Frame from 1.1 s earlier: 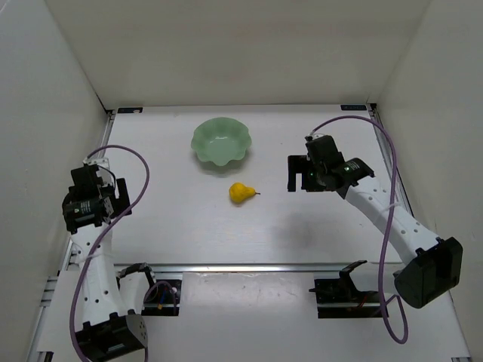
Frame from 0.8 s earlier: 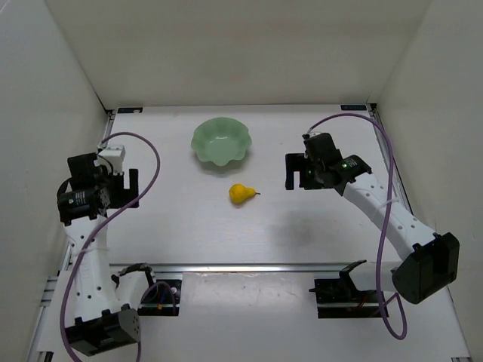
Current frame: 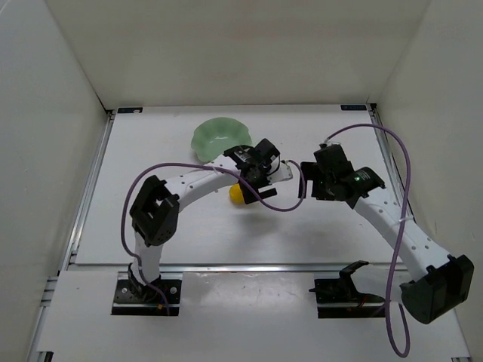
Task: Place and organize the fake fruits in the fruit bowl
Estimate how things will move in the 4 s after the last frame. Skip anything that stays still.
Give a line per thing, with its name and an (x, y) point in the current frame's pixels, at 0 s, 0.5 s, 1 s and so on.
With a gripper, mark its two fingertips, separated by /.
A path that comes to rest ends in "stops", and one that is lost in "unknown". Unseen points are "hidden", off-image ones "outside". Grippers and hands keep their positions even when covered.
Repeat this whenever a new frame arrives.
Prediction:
yellow fake pear: (242, 193) (244, 190) (251, 177) hidden (222, 137) stops
robot's left gripper: (243, 176)/(250, 198) (240, 185)/(244, 207) (246, 173)/(251, 189) (226, 122)/(236, 136) (213, 125)/(228, 142) (165, 115)/(187, 130) (97, 203)/(124, 200) (95, 206)/(121, 200) (94, 202)/(121, 195)
robot's right gripper: (301, 192)/(329, 194) (313, 197)/(341, 201) (313, 197)/(342, 202) (327, 194)/(356, 204) (327, 194)/(356, 204) (325, 194)/(354, 204) (311, 195)/(339, 202) (308, 193)/(336, 199) (307, 193)/(334, 198)

